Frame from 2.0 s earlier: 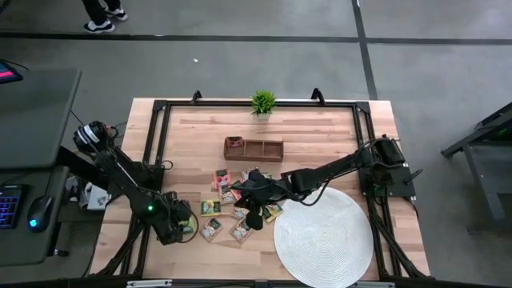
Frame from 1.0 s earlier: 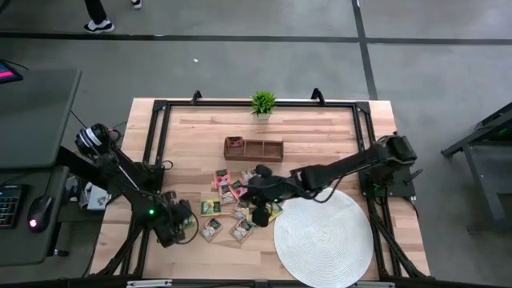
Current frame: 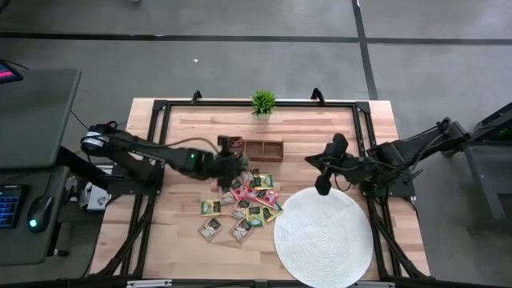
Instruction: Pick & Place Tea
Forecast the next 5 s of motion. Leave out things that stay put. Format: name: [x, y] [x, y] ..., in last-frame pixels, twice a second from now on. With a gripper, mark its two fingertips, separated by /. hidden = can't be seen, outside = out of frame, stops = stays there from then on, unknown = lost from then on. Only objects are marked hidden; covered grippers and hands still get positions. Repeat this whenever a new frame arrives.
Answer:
yellow tea packet: [242, 164] hidden hidden hidden hidden hidden hidden hidden hidden hidden [255, 147]
robot's left gripper: [240, 156]/[240, 156] [255, 144]/[255, 144] [256, 145]/[256, 145] [253, 141]/[253, 141] [254, 142]/[254, 142] [254, 140]/[254, 144] [255, 139]/[254, 143] [256, 141]/[256, 145] [256, 139]/[255, 145] [254, 133]/[254, 143] [245, 151]/[246, 159]
robot's right gripper: [305, 160]/[305, 160] [304, 164]/[304, 164] [304, 165]/[304, 165] [303, 166]/[303, 166] [303, 166]/[303, 166] [303, 167]/[303, 167] [303, 168]/[303, 168] [303, 168]/[303, 168] [303, 169]/[303, 169] [303, 172]/[303, 172] [295, 183]/[295, 183]

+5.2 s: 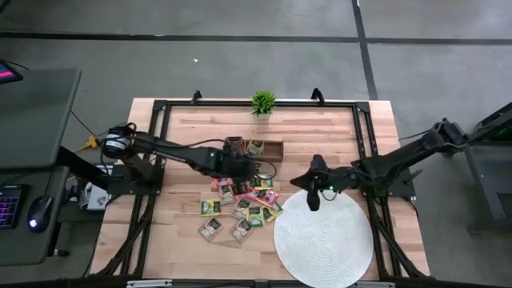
robot's left gripper: [245, 163]/[247, 171] [253, 178]/[257, 184] [252, 180]/[256, 181] [253, 178]/[258, 179] [252, 179]/[257, 180] [252, 180]/[257, 181] [252, 181]/[256, 182] [251, 180]/[257, 182] [254, 184]/[260, 185] [251, 183]/[258, 184] [257, 187]/[263, 188]
robot's right gripper: [290, 182]/[290, 182] [278, 187]/[278, 187] [275, 179]/[275, 179] [271, 182]/[271, 182] [269, 184]/[269, 184] [266, 185]/[266, 185] [269, 184]/[269, 184] [270, 185]/[270, 185] [271, 189]/[271, 189] stops

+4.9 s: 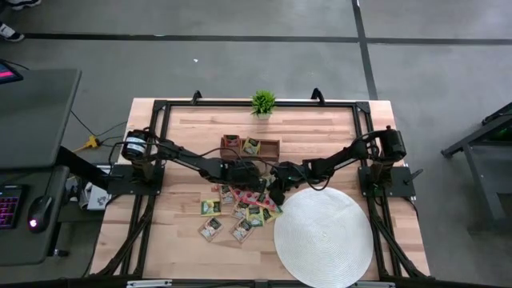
robot's left gripper: [254, 185]/[261, 186] [257, 185]/[263, 187] [259, 187]/[259, 187] [259, 187]/[259, 187] [264, 179]/[264, 179] [250, 149]/[250, 149] [246, 138]/[246, 138] [249, 142]/[249, 142] [253, 141]/[253, 141] stops
robot's right gripper: [269, 189]/[269, 189] [268, 189]/[268, 189] [268, 190]/[268, 190] [273, 181]/[273, 181] [282, 169]/[282, 169] [288, 180]/[288, 180] stops

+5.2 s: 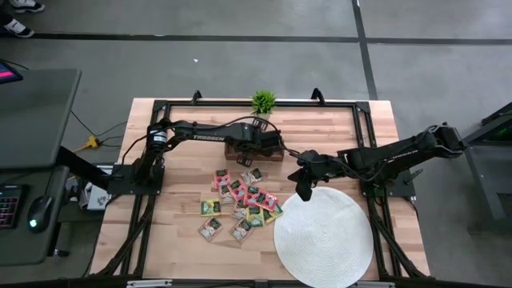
robot's left gripper: [255, 141]/[255, 141] [255, 140]/[254, 143] [253, 134]/[250, 141] [243, 135]/[242, 142] [233, 159]/[234, 167] [257, 186]/[260, 193] [260, 194]/[263, 201] [258, 193]/[261, 200] [255, 193]/[258, 200] stops
robot's right gripper: [288, 178]/[288, 178] [288, 179]/[288, 179] [288, 179]/[288, 179] [291, 181]/[291, 181] [288, 182]/[288, 182] [274, 199]/[274, 199] [272, 204]/[272, 204] stops

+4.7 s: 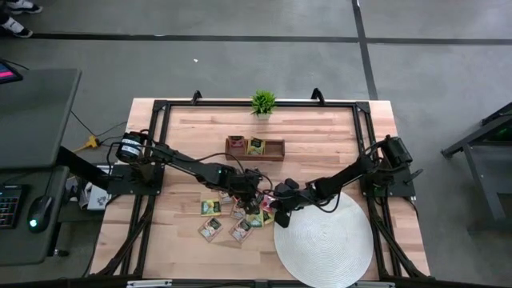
pink tea packet: [267, 202] [266, 202] [266, 201] [266, 199] [266, 198] [266, 197] [266, 196] [265, 193] [258, 181] hidden hidden
robot's left gripper: [253, 192]/[256, 198] [253, 188]/[257, 194] [253, 189]/[257, 194] [254, 197]/[258, 201] [256, 197]/[259, 201] [257, 198]/[257, 198] [256, 196]/[256, 196] [257, 192]/[257, 192] [249, 171]/[249, 171] [235, 144]/[235, 144] [232, 137]/[232, 137]
robot's right gripper: [272, 206]/[273, 206] [272, 206]/[272, 206] [271, 204]/[271, 204] [269, 201]/[269, 201] [269, 201]/[269, 201] [269, 202]/[269, 202] [268, 204]/[268, 204] [266, 205]/[266, 203] [269, 208]/[269, 207] [275, 211]/[275, 211] [282, 195]/[282, 195]

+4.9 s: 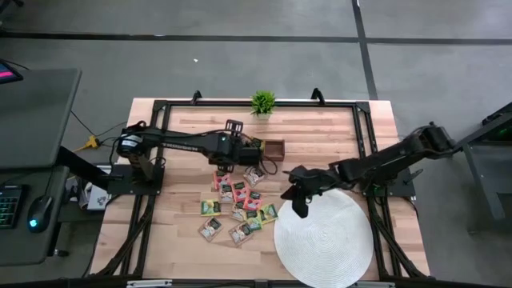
robot's left gripper: [233, 139]/[233, 139] [230, 136]/[230, 136] [235, 137]/[235, 137] [233, 139]/[233, 139] [229, 138]/[229, 138] [231, 136]/[229, 141] [232, 141]/[231, 148] [224, 166]/[224, 173] [228, 182]/[229, 188] stops
robot's right gripper: [281, 198]/[281, 198] [284, 193]/[284, 192] [285, 192]/[285, 192] [285, 193]/[285, 192] [285, 193]/[285, 192] [285, 193]/[285, 192] [284, 191]/[284, 190] [277, 191]/[277, 191] [252, 202]/[252, 202] [249, 196]/[249, 196] [244, 196]/[244, 196]

